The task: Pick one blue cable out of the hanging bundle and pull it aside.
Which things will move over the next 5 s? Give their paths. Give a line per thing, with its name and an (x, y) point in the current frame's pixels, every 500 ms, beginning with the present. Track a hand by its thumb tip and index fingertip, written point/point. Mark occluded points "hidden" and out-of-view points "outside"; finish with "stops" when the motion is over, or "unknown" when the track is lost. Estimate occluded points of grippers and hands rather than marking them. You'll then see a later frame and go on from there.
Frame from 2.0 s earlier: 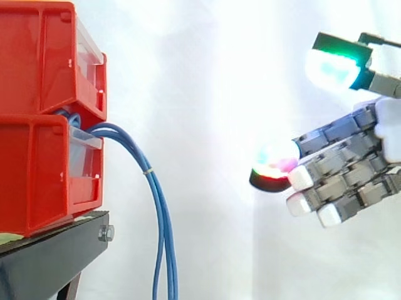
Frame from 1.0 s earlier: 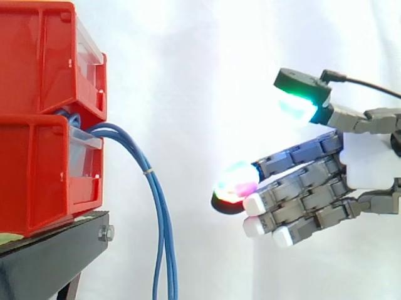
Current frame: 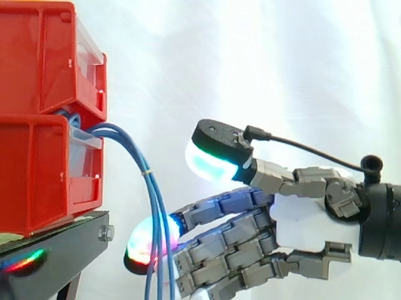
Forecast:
blue cable: (157, 193) (156, 191) (159, 189) (162, 186) (170, 183) (184, 179) (192, 180) (206, 175) (215, 169) (222, 166) (233, 152)
long blue cable: (154, 193) (148, 193) (151, 191) (157, 189) (166, 186) (183, 183) (187, 185) (197, 182) (206, 175) (216, 167) (230, 151)
blue cable with yellow tie: (152, 193) (147, 190) (144, 188) (141, 186) (144, 183) (153, 180) (171, 178) (193, 174) (201, 169) (199, 169) (186, 175)
five-fingered robot hand: (192, 160)/(134, 239) (178, 152)/(117, 224) (169, 141)/(114, 206) (162, 131)/(113, 187) (156, 119)/(115, 169) (152, 107)/(120, 152) (150, 123)/(128, 152) (162, 116)/(143, 152) (166, 107)/(151, 145) (171, 120)/(161, 141) (185, 93)/(183, 136)

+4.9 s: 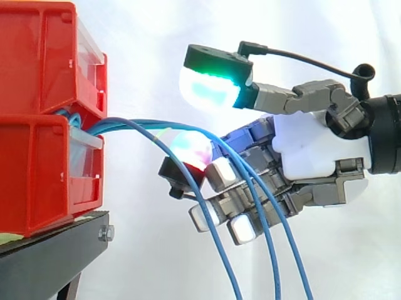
blue cable: (233, 154) (232, 144) (231, 133) (224, 120) (225, 114) (225, 115) (221, 110) (218, 106) (221, 109) (218, 104) (219, 105)
long blue cable: (229, 153) (230, 144) (232, 135) (233, 128) (237, 124) (237, 124) (237, 121) (237, 118) (240, 125) (238, 121) (241, 123)
blue cable with yellow tie: (186, 175) (185, 174) (184, 174) (168, 182) stops
five-fingered robot hand: (185, 92)/(182, 137) (187, 99)/(187, 131) (189, 106)/(191, 125) (190, 98)/(193, 117) (195, 80)/(198, 114) (197, 96)/(203, 115) (197, 79)/(202, 112) (198, 98)/(202, 109) (203, 95)/(202, 109) (194, 72)/(202, 109) (198, 73)/(203, 109)

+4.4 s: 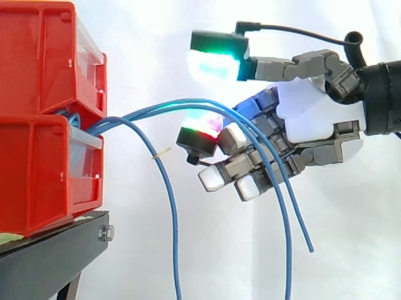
blue cable: (218, 104) (219, 105) (220, 105) (221, 106) (219, 100) (218, 94) (216, 89) (216, 89) (216, 88) (220, 87) (241, 101)
long blue cable: (237, 121) (240, 123) (244, 125) (247, 127) (251, 122) (255, 116) (258, 112) (257, 112) (258, 111) (263, 109) (278, 119)
five-fingered robot hand: (194, 72)/(202, 109) (197, 73)/(203, 109) (200, 74)/(203, 109) (204, 75)/(203, 109) (203, 78)/(205, 104) (203, 82)/(208, 100) (203, 84)/(210, 96) (202, 84)/(210, 96) (202, 82)/(209, 94) (209, 81)/(215, 93) (238, 96)/(245, 107)

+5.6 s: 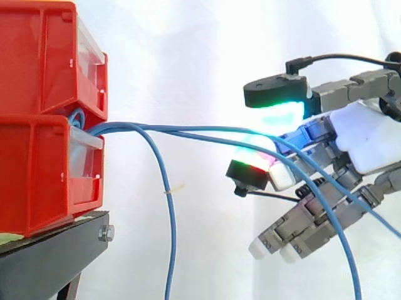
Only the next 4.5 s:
blue cable: (257, 133) (271, 139) (271, 137) (271, 135) (271, 132) (271, 127) stops
long blue cable: (268, 152) (263, 148) (223, 163) (183, 178) (160, 187) stops
five-fingered robot hand: (253, 125)/(256, 141) (254, 126)/(251, 139) (253, 125)/(252, 138) (253, 123)/(252, 136) (252, 119)/(252, 133) (249, 113)/(250, 126) stops

